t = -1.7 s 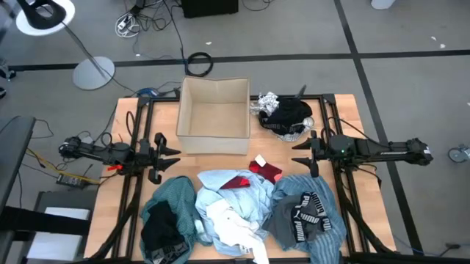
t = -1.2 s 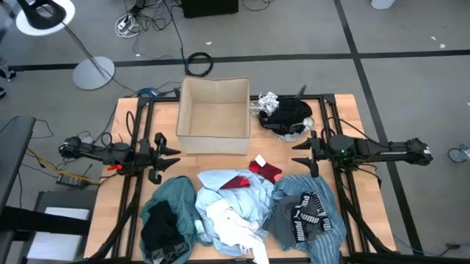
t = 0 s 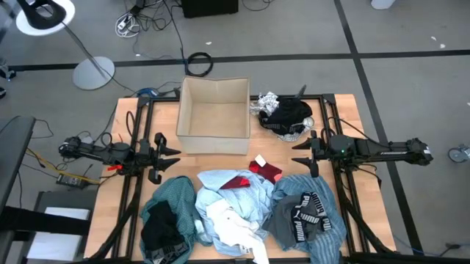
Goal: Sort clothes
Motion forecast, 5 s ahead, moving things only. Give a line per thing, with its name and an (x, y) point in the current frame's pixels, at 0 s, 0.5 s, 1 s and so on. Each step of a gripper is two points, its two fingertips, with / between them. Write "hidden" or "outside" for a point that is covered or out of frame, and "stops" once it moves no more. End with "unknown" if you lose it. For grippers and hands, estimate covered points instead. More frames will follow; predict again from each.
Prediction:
robot's right gripper: (291, 159)/(292, 148) (291, 159)/(292, 148) (291, 159)/(292, 148) (291, 159)/(292, 148) (291, 158)/(292, 148) (291, 151)/(293, 142) (291, 154)/(293, 145) (287, 148)/(290, 139) (291, 139)/(296, 130) (297, 162)/(300, 152) (305, 183)/(307, 172)

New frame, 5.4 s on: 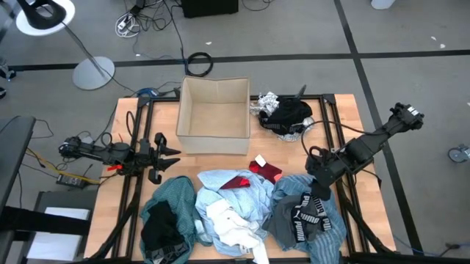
gray boxer briefs: (297, 219) (297, 219) (297, 219) (297, 219) (296, 218) (294, 208) (282, 187) (260, 151) (239, 111) (223, 95) (219, 99)
robot's left gripper: (181, 153)/(180, 159) (181, 153)/(180, 159) (181, 153)/(180, 159) (181, 153)/(180, 159) (181, 153)/(180, 159) (181, 153)/(180, 159) (181, 153)/(180, 159) (181, 152)/(180, 159) (181, 147)/(181, 154) (182, 143)/(183, 150) (183, 142)/(185, 148)
robot's right gripper: (309, 186)/(312, 175) (313, 190)/(315, 179) (310, 198)/(311, 187) (314, 200)/(314, 188) (308, 192)/(308, 190) (303, 175)/(303, 174) (284, 151)/(284, 151) (257, 113)/(257, 113) (239, 71)/(239, 71) (215, 37)/(215, 36) (214, 70)/(214, 70)

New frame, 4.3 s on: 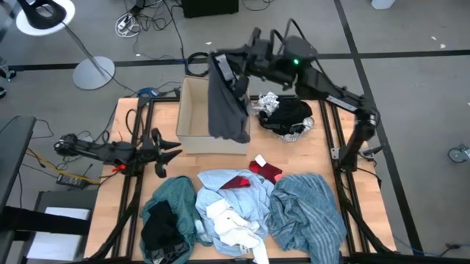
gray boxer briefs: (228, 99) (217, 90) (222, 109) (223, 116) (224, 122) stops
black boxer briefs: (163, 232) (163, 232) (163, 232) (163, 232) (163, 232) (163, 232) (163, 232) (163, 232) (163, 233) (167, 230) (177, 211)
robot's left gripper: (181, 144)/(182, 150) (183, 143)/(184, 150) (181, 142)/(183, 148) (186, 146)/(188, 152) (189, 152)/(190, 158) (193, 161)/(194, 167) (192, 176)/(194, 182) (175, 206)/(179, 210) (160, 226)/(166, 228) (169, 226)/(169, 226) (185, 187)/(185, 187)
robot's right gripper: (217, 50)/(217, 50) (210, 51)/(210, 51) (218, 91)/(220, 87) (225, 95)/(229, 86) (249, 102)/(252, 93) (278, 102)/(281, 92) (288, 143)/(291, 134) (287, 161)/(290, 153) (287, 165)/(290, 157) stops

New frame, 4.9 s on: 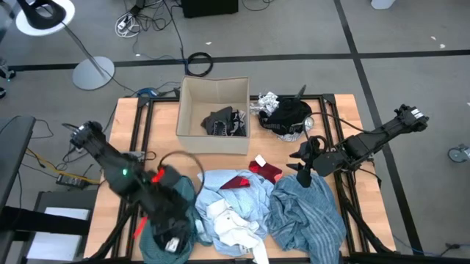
black boxer briefs: (170, 224) (203, 159) (204, 102) (213, 101) (218, 115) stops
black boxer briefs: (286, 117) (286, 117) (286, 117) (286, 117) (286, 117) (286, 117) (286, 117) (285, 117) (285, 117) (281, 114) (242, 106)
robot's left gripper: (180, 196)/(180, 196) (198, 143)/(198, 143) (198, 57)/(198, 57) (207, 64)/(208, 65) (202, 91)/(206, 94) (205, 114)/(207, 118) (214, 148)/(216, 153) (214, 167)/(215, 172) (209, 167)/(210, 172) (211, 171)/(212, 175) (214, 166)/(215, 171)
robot's right gripper: (287, 165)/(290, 157) (287, 165)/(290, 156) (287, 162)/(290, 154) (286, 162)/(290, 153) (287, 162)/(290, 153) (282, 152)/(286, 144) (278, 140)/(282, 132) (282, 127)/(288, 121) (285, 124)/(286, 124) (290, 107)/(290, 107) (254, 82)/(254, 82)

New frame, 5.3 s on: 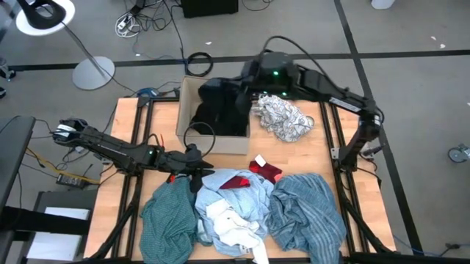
black boxer briefs: (219, 101) (222, 117) stops
red sock: (265, 170) (265, 170) (265, 170) (265, 170) (265, 170) (263, 165) (266, 139) (239, 114) (225, 108) (226, 117) (227, 123)
robot's left gripper: (214, 166)/(215, 171) (213, 168)/(214, 173) (213, 168)/(214, 173) (214, 168)/(215, 173) (214, 168)/(215, 172) (214, 167)/(215, 172) (214, 167)/(215, 172) (214, 167)/(215, 172) (214, 167)/(215, 172) (216, 166)/(217, 171) (232, 178)/(232, 184)
robot's right gripper: (229, 81)/(230, 81) (231, 95)/(233, 89) (255, 107)/(259, 99) (274, 145)/(277, 137) (269, 166)/(271, 159) (265, 170)/(266, 168) (273, 142)/(273, 142) (242, 108)/(243, 107) (226, 109)/(228, 105) (247, 116)/(250, 108) (274, 133)/(276, 125)

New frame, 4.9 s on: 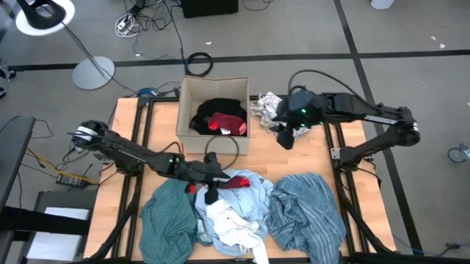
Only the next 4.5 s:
red sock: (236, 183) (236, 183) (239, 178) (237, 145) (234, 105) (229, 103) stops
robot's left gripper: (230, 177)/(231, 182) (240, 180)/(240, 186) (241, 175)/(241, 176) (248, 154)/(248, 154) (233, 100)/(233, 100) (223, 101)/(225, 104) (215, 133)/(216, 137) (193, 168)/(195, 172) (179, 184)/(182, 186) (177, 185)/(183, 189)
robot's right gripper: (269, 129)/(272, 121) (287, 144)/(289, 136) (283, 158)/(285, 150) (278, 164)/(280, 157) stops

